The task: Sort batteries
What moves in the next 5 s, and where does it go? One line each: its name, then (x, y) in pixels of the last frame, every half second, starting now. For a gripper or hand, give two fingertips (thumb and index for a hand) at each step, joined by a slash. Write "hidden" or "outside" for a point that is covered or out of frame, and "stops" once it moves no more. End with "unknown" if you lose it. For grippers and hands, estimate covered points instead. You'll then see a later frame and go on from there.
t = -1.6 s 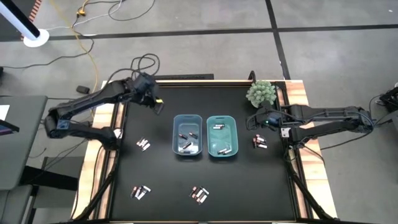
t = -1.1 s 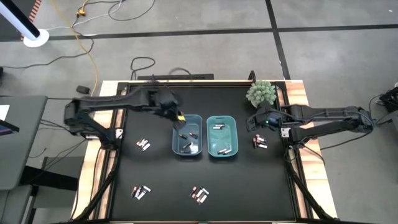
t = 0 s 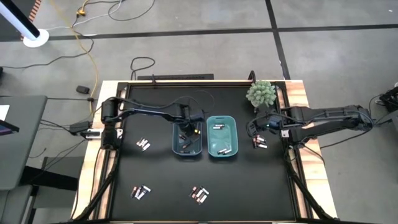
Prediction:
left gripper: (188, 134)/(192, 138) (171, 136)/(176, 139) (155, 138)/(160, 141) (139, 140)/(144, 143) (138, 140)/(143, 144) stops

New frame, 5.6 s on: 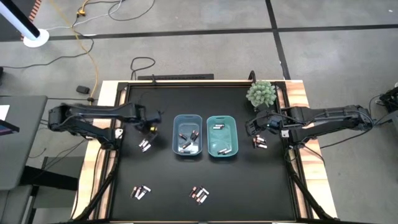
black and copper battery: (147, 135) (175, 125) (185, 134) (183, 133) (182, 131) stops
left gripper: (144, 134)/(147, 137) (172, 125)/(175, 128) (183, 133)/(186, 136) (181, 133)/(185, 136) (178, 132)/(184, 137) (167, 134)/(172, 138) (155, 136)/(160, 139) (145, 138)/(150, 141) (139, 142)/(144, 146) (142, 141)/(147, 144) (146, 140)/(149, 143)

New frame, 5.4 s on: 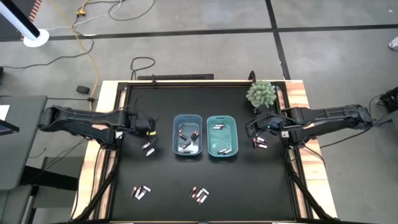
silver and black battery: (150, 139) (182, 126) (215, 142) (220, 147) stops
left gripper: (148, 139)/(151, 142) (179, 126)/(182, 129) (213, 142)/(216, 145) (218, 146)/(221, 149) (209, 138)/(213, 140) (196, 136)/(202, 138) (167, 139)/(173, 142) (148, 136)/(153, 138) (144, 134)/(149, 136) stops
right gripper: (254, 133)/(252, 138) (254, 133)/(252, 138) (254, 133)/(252, 138) (254, 133)/(252, 138) (254, 133)/(252, 138) (254, 133)/(252, 138) (259, 134)/(256, 138) (261, 132)/(258, 136) (263, 130)/(260, 135) (262, 133)/(259, 137) (259, 135)/(256, 139)

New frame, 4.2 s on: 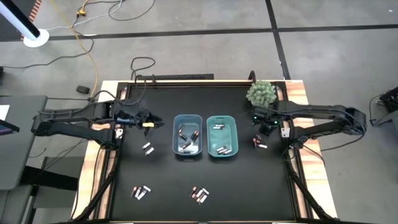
black and copper battery: (257, 137) (257, 137) (257, 137) (257, 137) (257, 137) (257, 137) (254, 137) (254, 131) (242, 118) (215, 112) (202, 121)
right gripper: (264, 131)/(261, 135) (261, 134)/(257, 139) (258, 135)/(255, 140) (257, 136)/(254, 140) (256, 136)/(254, 140) (256, 136)/(254, 139) (254, 135)/(252, 139) (254, 129)/(252, 133) (242, 116)/(240, 120) (215, 110)/(214, 114) (202, 119)/(200, 123)
human hand: outside outside outside outside outside outside (356, 52)/(351, 49) (360, 73)/(355, 70) outside outside outside

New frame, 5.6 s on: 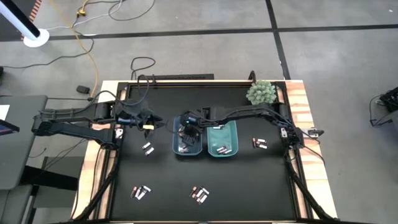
silver and black battery: (262, 141) (262, 141) (262, 141) (262, 141) (262, 141) (261, 141) (259, 140) (258, 137) (243, 119) (227, 127) (218, 144)
right gripper: (185, 129)/(183, 134) (211, 128)/(210, 133) (238, 127)/(236, 132) (252, 131)/(250, 136) (258, 137)/(255, 142) (259, 139)/(257, 143) (258, 138)/(256, 141) (258, 135)/(256, 139) (244, 117)/(242, 121) (228, 125)/(226, 129) (218, 142)/(216, 145)

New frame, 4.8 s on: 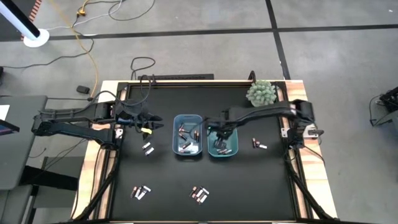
right gripper: (219, 142)/(217, 146) (217, 141)/(215, 145) (215, 141)/(212, 145) (227, 137)/(223, 141) (247, 138)/(242, 141) (255, 139)/(250, 141) (255, 140)/(251, 142) (255, 141)/(251, 142) (255, 139)/(251, 140) (255, 139)/(252, 141) (256, 141)/(253, 143)

